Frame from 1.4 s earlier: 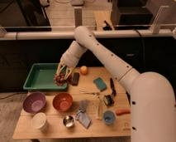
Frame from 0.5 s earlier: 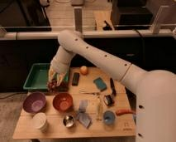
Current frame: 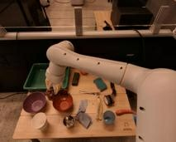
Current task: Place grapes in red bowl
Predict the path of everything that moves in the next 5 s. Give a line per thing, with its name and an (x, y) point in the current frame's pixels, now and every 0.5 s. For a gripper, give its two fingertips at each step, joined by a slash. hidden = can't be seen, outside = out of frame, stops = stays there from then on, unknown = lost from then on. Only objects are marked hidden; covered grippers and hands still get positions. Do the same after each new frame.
bunch of dark red grapes: (55, 94) (58, 97) (62, 99) (63, 101) stops
robot's right gripper: (51, 90)/(49, 90) (53, 94)/(52, 93) (60, 98)/(54, 93) (66, 103)/(52, 91) (67, 103)/(53, 91) (65, 102)/(55, 93) stops

